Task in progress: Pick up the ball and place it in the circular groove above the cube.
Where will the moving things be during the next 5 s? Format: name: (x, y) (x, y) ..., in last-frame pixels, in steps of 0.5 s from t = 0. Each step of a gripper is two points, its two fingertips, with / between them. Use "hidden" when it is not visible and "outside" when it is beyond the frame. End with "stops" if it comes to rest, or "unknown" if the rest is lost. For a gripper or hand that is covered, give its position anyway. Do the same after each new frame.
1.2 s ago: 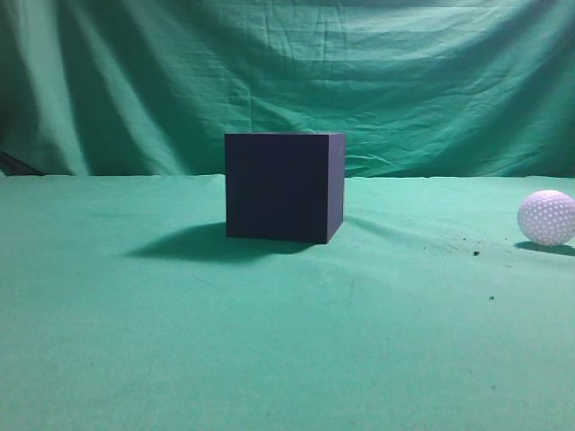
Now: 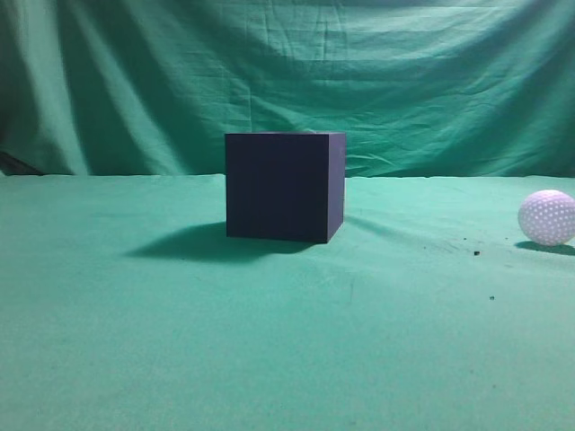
white dimpled ball: (547, 217) (547, 217) (547, 217) (547, 217) (547, 217) (536, 212) (440, 169) (344, 126) (280, 101) (283, 113) (287, 124)
robot's right gripper: outside outside outside outside (564, 177)/outside (519, 236)/outside (483, 156)/(518, 153) (283, 72)/(317, 75) (269, 128)/(300, 126) (257, 96)/(312, 94) outside

